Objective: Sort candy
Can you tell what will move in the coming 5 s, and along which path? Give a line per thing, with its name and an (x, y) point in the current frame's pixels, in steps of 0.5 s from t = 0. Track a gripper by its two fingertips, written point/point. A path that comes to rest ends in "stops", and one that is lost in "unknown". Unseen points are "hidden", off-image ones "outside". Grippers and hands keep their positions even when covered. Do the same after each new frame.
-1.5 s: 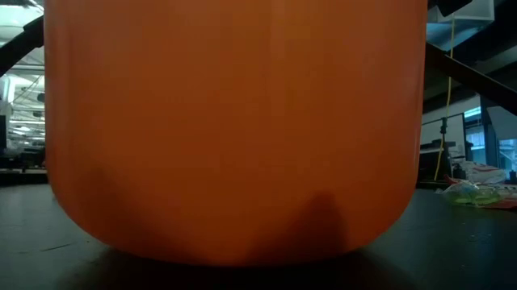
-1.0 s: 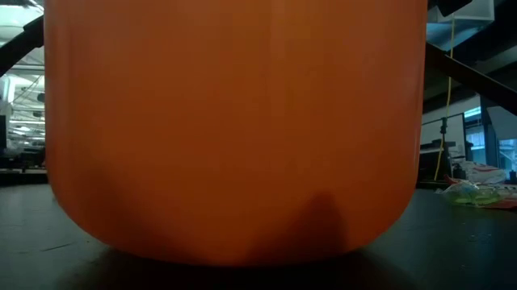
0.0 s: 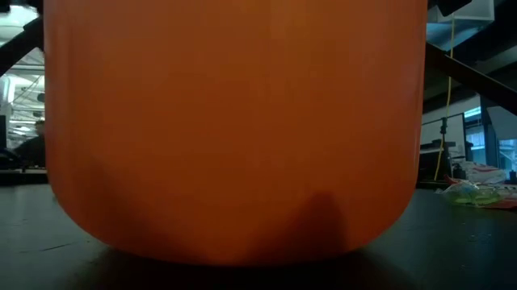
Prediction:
left gripper: outside outside outside (101, 181)/(73, 181) outside outside (121, 153)/(93, 153) (121, 185)/(96, 185) outside outside outside

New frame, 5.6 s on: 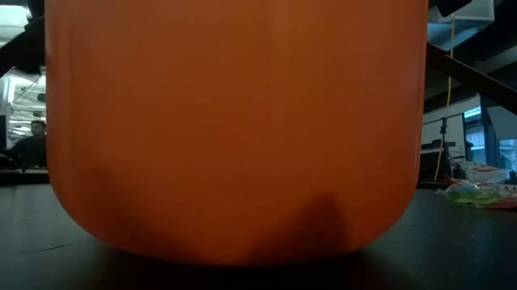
left gripper: (117, 121)/(89, 121) (117, 179)/(91, 179) (117, 185)/(101, 185) outside outside outside outside outside outside outside outside

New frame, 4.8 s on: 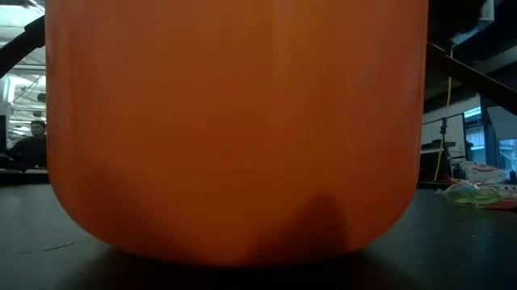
green candy in clear wrapper: (472, 194) (472, 194) (473, 196) (469, 191) (457, 176) (447, 164) hidden hidden hidden hidden hidden
right gripper: outside (477, 149)/(468, 142) (475, 175)/(462, 170) (466, 188)/(453, 184) (448, 172)/(439, 168) (434, 159)/(428, 155) outside outside outside outside outside

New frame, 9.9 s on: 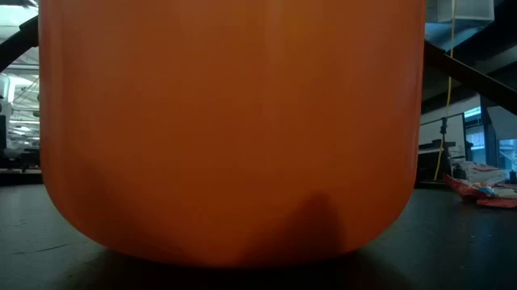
white and blue Hershey's bar: (502, 191) (502, 191) (502, 191) (502, 191) (502, 191) (500, 191) (490, 181) (493, 193) (498, 205) stops
red candy packet: (498, 203) (498, 203) (498, 203) (498, 203) (498, 203) (491, 202) (486, 202) stops
right gripper: outside outside outside (498, 129)/(486, 125) outside (515, 183)/(513, 176) (512, 175)/(506, 171) (490, 144)/(483, 141) (482, 147)/(476, 144) (492, 180)/(485, 176) (502, 194)/(495, 190)

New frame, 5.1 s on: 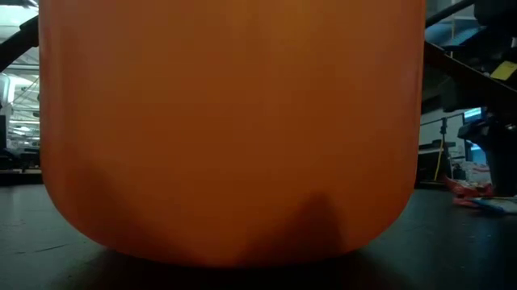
white and blue Hershey's bar: (498, 205) (497, 203) (498, 207) (495, 205) (481, 175) hidden hidden hidden hidden hidden hidden
right gripper: (504, 196)/(497, 192) (509, 195)/(501, 191) (503, 199)/(495, 195) (508, 200)/(500, 197) (511, 179)/(505, 173) outside outside outside outside outside outside

